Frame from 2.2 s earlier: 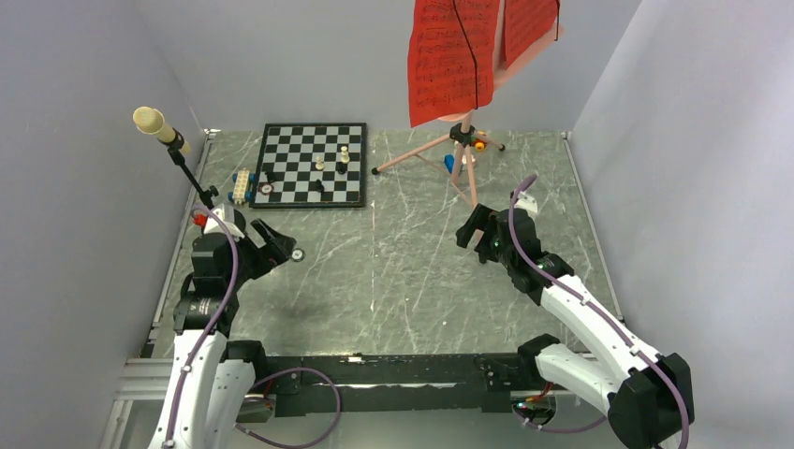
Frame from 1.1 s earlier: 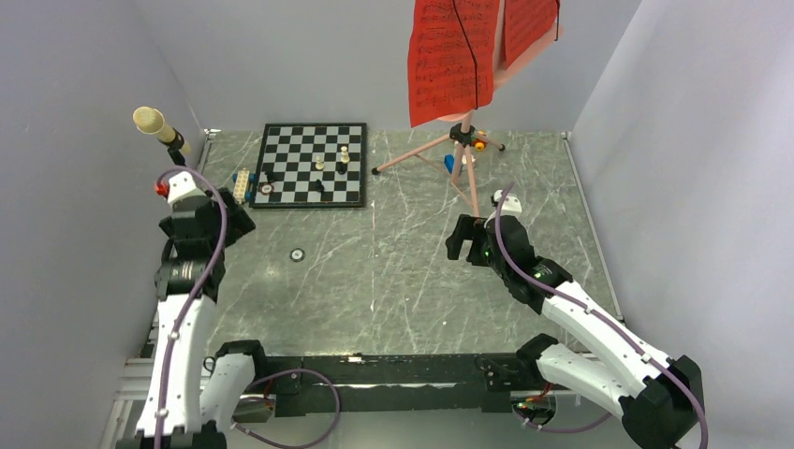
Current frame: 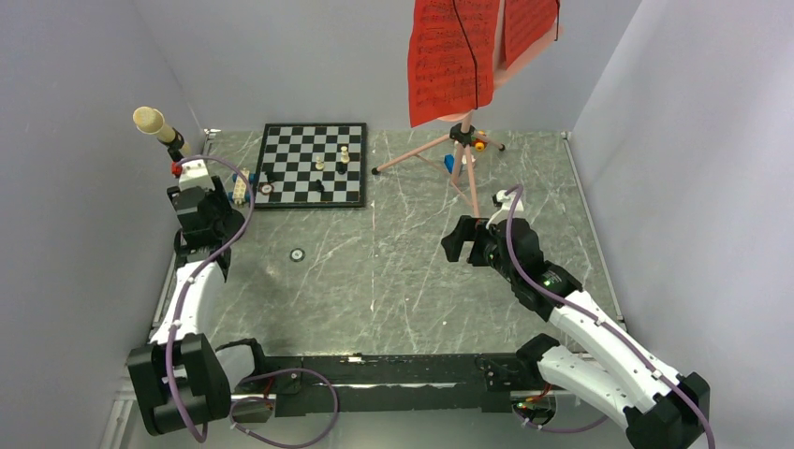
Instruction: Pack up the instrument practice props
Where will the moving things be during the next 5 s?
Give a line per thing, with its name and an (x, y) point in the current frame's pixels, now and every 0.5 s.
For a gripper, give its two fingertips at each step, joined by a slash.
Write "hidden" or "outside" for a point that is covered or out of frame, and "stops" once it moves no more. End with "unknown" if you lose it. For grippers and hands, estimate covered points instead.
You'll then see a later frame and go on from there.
cream toy microphone: (161, 128) (161, 128) (163, 127) (172, 122) (166, 119) (210, 116) (291, 142) (361, 190) (375, 201) stops
black round-base microphone stand: (211, 203) (211, 203) (211, 203) (212, 201) (215, 199) (266, 192) (331, 218) (373, 261) (378, 267) stops
robot's left gripper: (191, 201)/(214, 195) (189, 200)/(210, 194) (190, 182)/(205, 179) (198, 178)/(202, 177) (198, 176)/(202, 175) (236, 165)/(240, 165) (343, 200)/(346, 203) (373, 241)/(376, 244) (380, 246)/(382, 249) stops
robot's right gripper: (443, 240)/(476, 240) (444, 241)/(476, 241) (443, 242)/(476, 242) (443, 242)/(476, 242) (443, 242)/(476, 242) (443, 243)/(476, 243) (428, 249)/(457, 243) (410, 260)/(432, 251) (399, 269)/(422, 259) (388, 275)/(404, 268) (381, 266)/(390, 261)

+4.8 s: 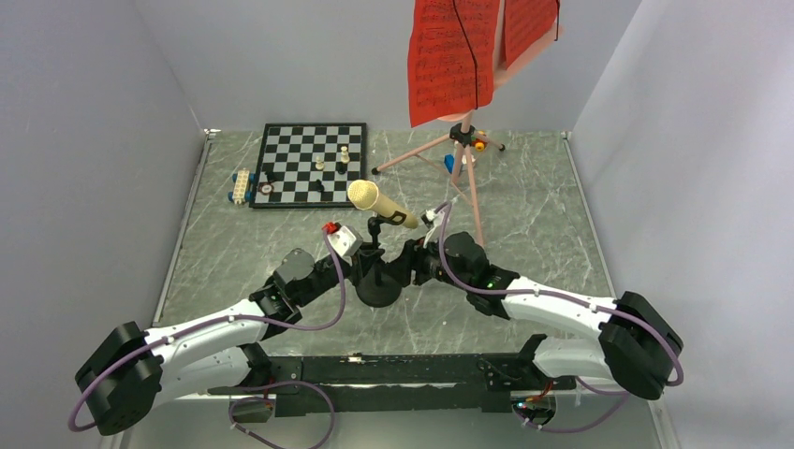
robot's left gripper: (381, 246)/(384, 249) (380, 244)/(382, 247) (381, 243)/(384, 245) (381, 244)/(384, 247) (375, 242)/(386, 251) (369, 227)/(389, 244) (386, 226)/(389, 229) stops
robot's right gripper: (383, 268)/(397, 261) (381, 264)/(382, 264) (380, 263)/(381, 262) (377, 272)/(391, 260) (380, 283)/(410, 261) (387, 283)/(417, 263) (386, 277)/(411, 266) (387, 265)/(405, 267) (375, 261)/(383, 266) stops

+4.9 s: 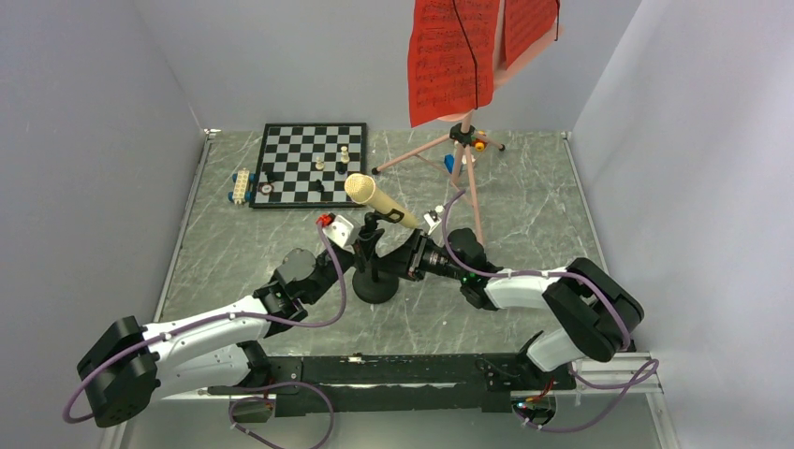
cream toy microphone: (378, 200) (380, 199) (380, 199) (381, 201) (381, 200) (381, 198) (384, 199) (382, 201) (392, 199) (399, 209) (397, 230)
black round-base microphone stand: (375, 264) (378, 265) (378, 265) (378, 265) (378, 265) (378, 265) (378, 266) (378, 266) (381, 266) (387, 272) (388, 279)
robot's left gripper: (381, 227)/(383, 229) (385, 228)/(387, 230) (384, 227)/(386, 229) (385, 228)/(387, 230) (385, 229)/(387, 230) (386, 228)/(388, 230) (387, 228)/(389, 229) (388, 230)/(390, 231) (392, 229)/(394, 230) (399, 237)/(401, 238) (390, 254)/(394, 257)
robot's right gripper: (375, 263)/(378, 266) (380, 266)/(386, 264) (381, 264)/(399, 257) (376, 271)/(387, 271) (382, 265)/(387, 266) (385, 266)/(385, 265) (385, 265)/(385, 264) (388, 272)/(413, 255) (412, 263)/(441, 250) (417, 268)/(447, 256) (415, 272)/(444, 260)

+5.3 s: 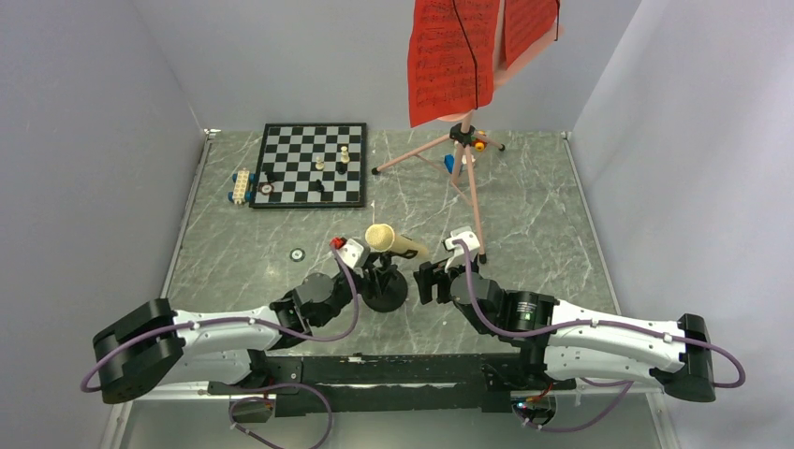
cream toy microphone: (396, 242) (402, 234) (400, 235) (399, 234) (397, 238) (395, 244) (396, 244) (395, 245) (397, 242) (416, 233) (457, 224)
robot's left gripper: (381, 255)/(397, 266) (366, 263)/(386, 280) (369, 240)/(393, 262) (384, 234)/(399, 250) (394, 246)/(397, 250) (393, 256)/(397, 260) (394, 256)/(398, 260) (393, 256)/(398, 261) (393, 256)/(398, 261) (393, 260)/(398, 264) (392, 259)/(404, 269)
robot's right gripper: (415, 272)/(444, 260) (413, 270)/(443, 257) (420, 266)/(450, 254) (422, 268)/(452, 256) (418, 264)/(448, 250) (400, 266)/(427, 245) (391, 259)/(415, 235) (390, 247)/(408, 229) (389, 239)/(396, 231) (429, 212)/(443, 207) (446, 222)/(460, 217)

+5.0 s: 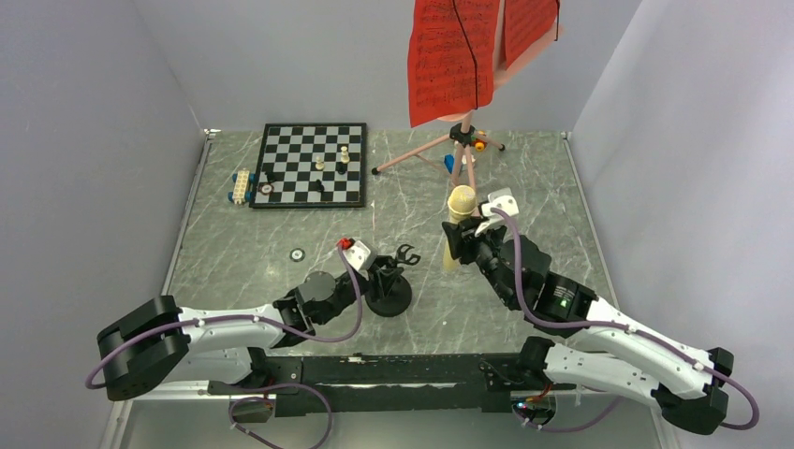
cream toy microphone: (457, 223) (458, 240) (442, 258) (411, 267) (388, 267) (360, 258) (287, 229) (248, 226) (246, 230) (244, 223) (246, 215)
robot's left gripper: (392, 259)/(403, 269) (376, 247)/(403, 271) (353, 270)/(377, 292) (362, 260)/(378, 292) (387, 271)/(397, 306) (383, 286)/(386, 298) (296, 253)/(306, 251) (271, 240)/(277, 232) (263, 245)/(266, 235) (263, 228)/(265, 218) (265, 226)/(268, 215)
robot's right gripper: (446, 221)/(460, 216) (446, 238)/(460, 233) (436, 255)/(447, 248) (396, 267)/(403, 257) (371, 271)/(376, 260) (360, 279)/(373, 251) (379, 272)/(401, 246) (395, 268)/(419, 243) (408, 271)/(431, 245) stops

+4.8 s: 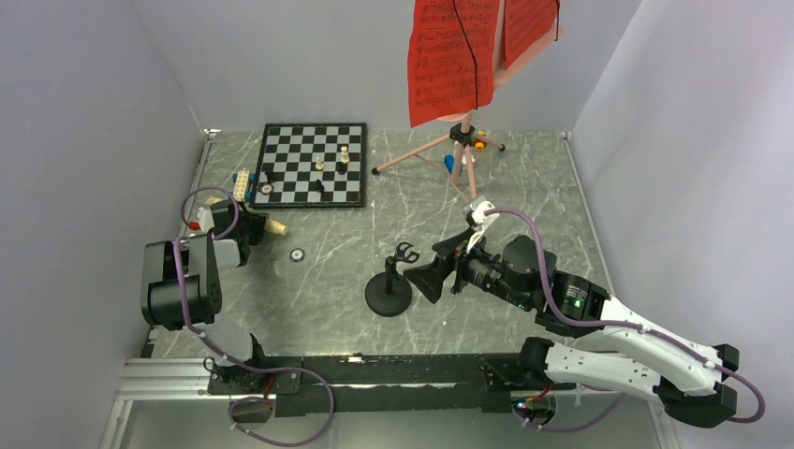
black round-base microphone stand: (390, 285) (390, 285) (390, 285) (390, 285) (390, 285) (390, 285) (390, 285) (381, 283) (328, 264) (255, 259) (223, 249)
robot's left gripper: (264, 226)/(266, 216) (265, 227)/(269, 211) (263, 225)/(275, 198) (317, 241)/(338, 246) (353, 278)/(374, 298) (377, 265)/(397, 289) (387, 266)/(400, 282) (395, 273)/(396, 274) (307, 235)/(312, 236) (224, 247)/(228, 245) (208, 235)/(212, 233)
robot's right gripper: (405, 270)/(432, 246) (410, 266)/(438, 243) (413, 266)/(442, 243) (416, 263)/(446, 241) (415, 264)/(447, 243) (424, 261)/(456, 241) (423, 261)/(455, 242) (419, 263)/(452, 243) (416, 263)/(448, 243) (410, 272)/(440, 250) (404, 275)/(433, 251)

